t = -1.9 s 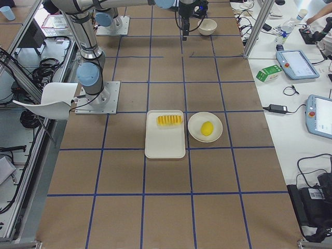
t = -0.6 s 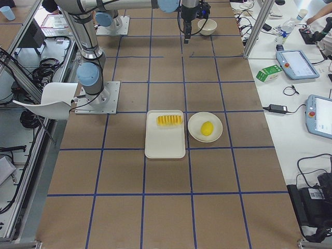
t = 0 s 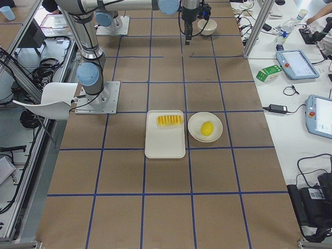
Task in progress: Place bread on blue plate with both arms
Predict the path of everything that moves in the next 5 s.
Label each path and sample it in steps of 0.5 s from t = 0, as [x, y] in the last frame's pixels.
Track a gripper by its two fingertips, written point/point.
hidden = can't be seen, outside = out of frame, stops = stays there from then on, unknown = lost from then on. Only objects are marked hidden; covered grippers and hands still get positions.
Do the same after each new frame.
robot's right gripper: [186, 34]/[187, 44] [186, 34]/[187, 44] [187, 32]/[188, 42] [187, 30]/[187, 41] [187, 30]/[187, 41] [187, 30]/[187, 41] [186, 33]/[186, 43] [181, 58]/[181, 69] [179, 92]/[180, 104] [175, 109]/[176, 122] [171, 114]/[172, 127]

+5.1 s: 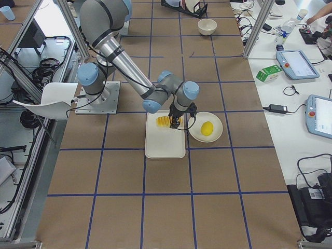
ridged yellow bread: [170, 120] [170, 118] [170, 117] [170, 112] [171, 106] [174, 89] [177, 76] [178, 69] [179, 62] [179, 56] [181, 52]
blue plate: [173, 1] [173, 1] [173, 1] [173, 1] [173, 0] hidden hidden hidden hidden [186, 35] [185, 44]
robot's left gripper: outside outside outside outside outside outside outside outside [180, 4]/[180, 4] [179, 24]/[179, 24] [179, 37]/[179, 37]
robot's right gripper: [170, 115]/[171, 128] [170, 121]/[170, 123] [170, 118]/[170, 119] [170, 113]/[171, 115] [173, 104]/[173, 106] [177, 85]/[177, 87] [178, 73]/[178, 75] [179, 68]/[179, 69] [180, 62]/[180, 63] [180, 55]/[181, 56] [180, 51]/[180, 53]

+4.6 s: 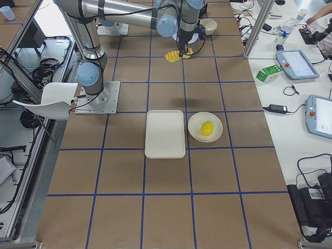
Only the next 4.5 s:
blue plate: [186, 35] [185, 46] [184, 53] stops
robot's left gripper: [180, 27]/[180, 27] [179, 38]/[179, 38] [180, 44]/[180, 44] [183, 41]/[185, 43] [183, 27]/[188, 31] [180, 7]/[184, 12] outside outside stops
robot's right gripper: [180, 54]/[181, 55] [180, 50]/[181, 52] [183, 49]/[183, 50] [182, 47]/[183, 48] [185, 49]/[185, 51] [185, 50]/[185, 51] [185, 45]/[183, 52] [191, 39]/[190, 50] [187, 35]/[187, 46] [179, 33]/[180, 44]

